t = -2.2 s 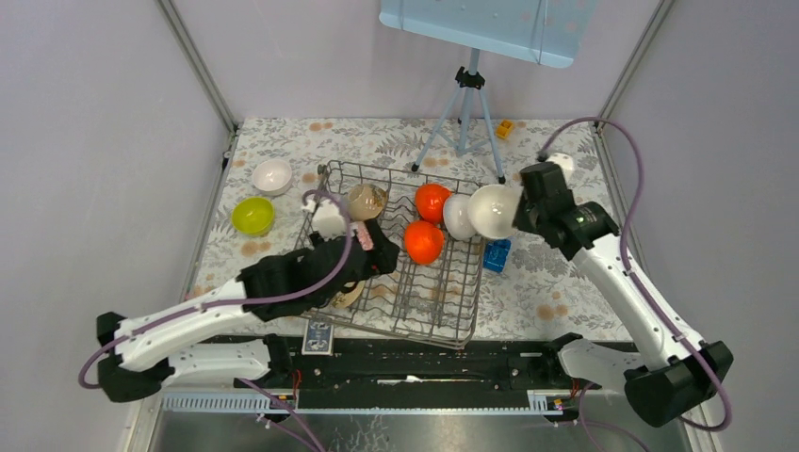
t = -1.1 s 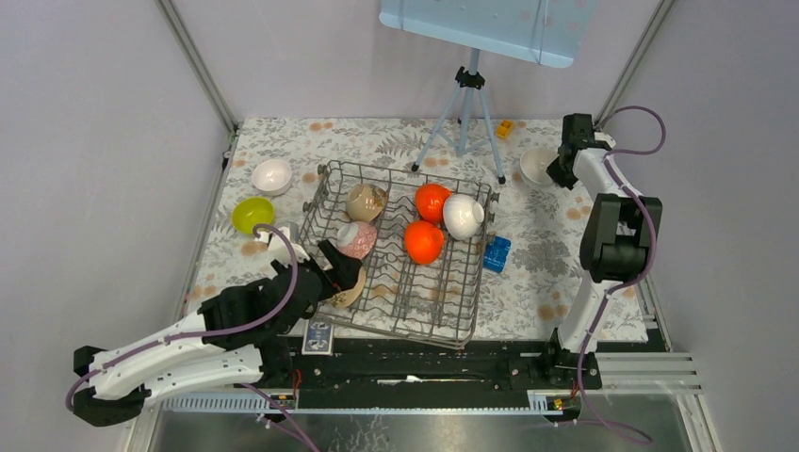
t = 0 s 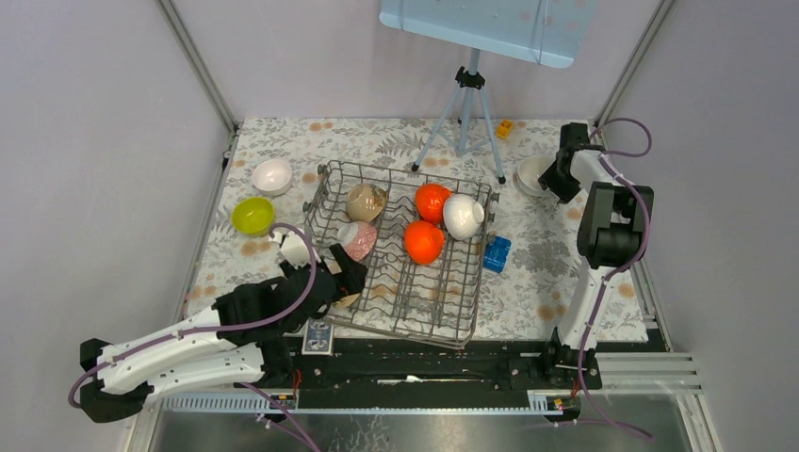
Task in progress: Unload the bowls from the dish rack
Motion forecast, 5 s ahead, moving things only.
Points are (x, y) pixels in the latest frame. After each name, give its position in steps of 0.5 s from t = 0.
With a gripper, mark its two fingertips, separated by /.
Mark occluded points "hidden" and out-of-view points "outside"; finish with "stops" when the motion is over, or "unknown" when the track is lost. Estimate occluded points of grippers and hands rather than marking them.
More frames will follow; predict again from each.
robot's left gripper: (331, 276)/(365, 267) (349, 271)/(383, 268) (382, 257)/(417, 263) (412, 230)/(442, 223) (433, 211)/(460, 203) (432, 214)/(454, 205) (442, 215)/(458, 207) (448, 213)/(460, 207) (451, 213)/(459, 209) (453, 216)/(460, 212) (454, 218)/(458, 215)
robot's right gripper: (546, 190)/(560, 201) (551, 168)/(573, 191) (508, 215)/(533, 229) (485, 235)/(504, 243) (483, 231)/(499, 240) (483, 217)/(499, 227) (479, 205)/(494, 216) (475, 206)/(487, 216) stops

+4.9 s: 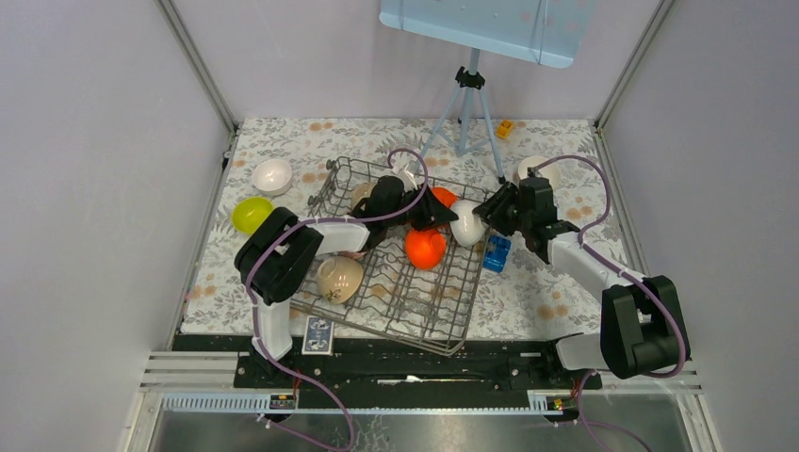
white bowl: (467, 222) (468, 222) (468, 221) (467, 223) (466, 224) (466, 225) (466, 226) (466, 220) (466, 213) (460, 208) (418, 216)
robot's left gripper: (454, 218)/(458, 215) (455, 218)/(459, 215) (458, 214)/(459, 213) (460, 215)/(464, 212) (461, 217)/(463, 215) (465, 218)/(466, 217) (468, 218)/(469, 217) (469, 216)/(469, 215) (464, 210)/(464, 210) (461, 200)/(461, 200) (428, 236)/(428, 237)
robot's right gripper: (474, 211)/(483, 218) (476, 209)/(483, 216) (475, 207)/(482, 213) (474, 209)/(481, 216) (472, 210)/(479, 217) (469, 207)/(480, 218) (467, 206)/(484, 222) (477, 194)/(500, 209) (482, 201)/(505, 215) (492, 180)/(516, 192) (475, 175)/(500, 179)

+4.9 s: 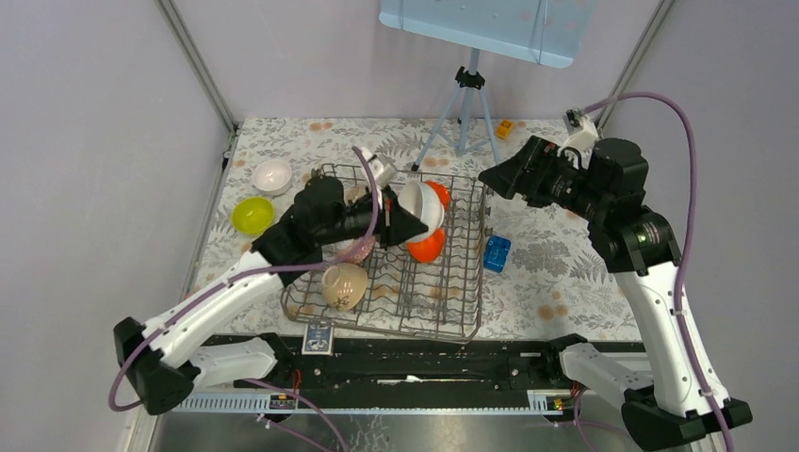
white bowl: (421, 211) (401, 251) (408, 277) (415, 279) (416, 281) (419, 279) (423, 277) (433, 262) (444, 249) stops
robot's left gripper: (428, 226)/(429, 226) (409, 285)/(409, 286) (406, 312)/(406, 313) (412, 311)/(412, 312) (412, 314)/(412, 314) (413, 315)/(413, 315) (413, 278)/(419, 325) (394, 253)/(425, 286) (395, 251)/(425, 245) (409, 247)/(421, 244) (412, 249)/(413, 249)
robot's right gripper: (480, 175)/(505, 180) (439, 219)/(465, 210) (431, 253)/(451, 240) (431, 267)/(446, 257) (431, 267)/(441, 260) (433, 267)/(436, 265) (438, 265)/(440, 264) (458, 250)/(460, 249) (467, 244)/(469, 244) stops

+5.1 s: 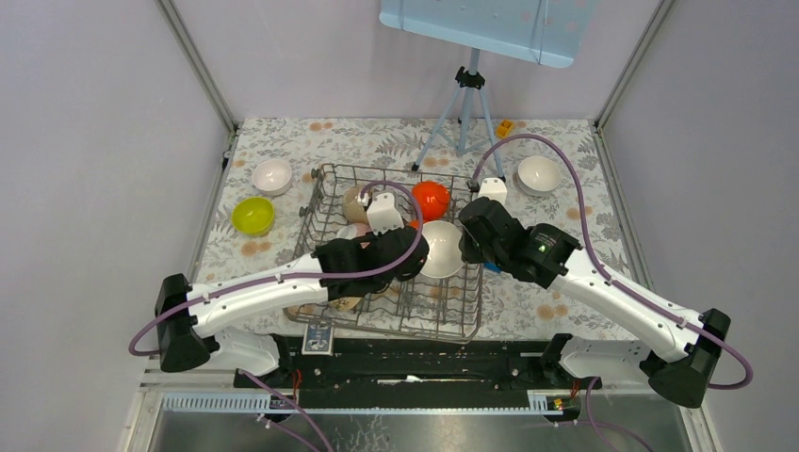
white bowl: (439, 248) (441, 247) (444, 244) (447, 240) (446, 241) (446, 241) (468, 225) (537, 185) (560, 175) (552, 156) (546, 161)
robot's left gripper: (412, 249)/(413, 249) (415, 246)/(416, 246) (422, 245)/(423, 245) (421, 239)/(421, 239) (419, 240)/(419, 240) (419, 239)/(420, 239) (391, 238)/(428, 229) (352, 250)/(385, 241) (342, 265)/(372, 254) (345, 270)/(376, 258) (349, 272)/(380, 260)
robot's right gripper: (462, 244)/(464, 244) (456, 244)/(466, 243) (454, 237)/(474, 233) (462, 233)/(475, 230) (469, 232)/(472, 231) (472, 231)/(472, 231) (487, 225)/(487, 225) (567, 202)/(567, 202) (577, 183)/(577, 183) (567, 176)/(567, 176) (562, 178)/(562, 178)

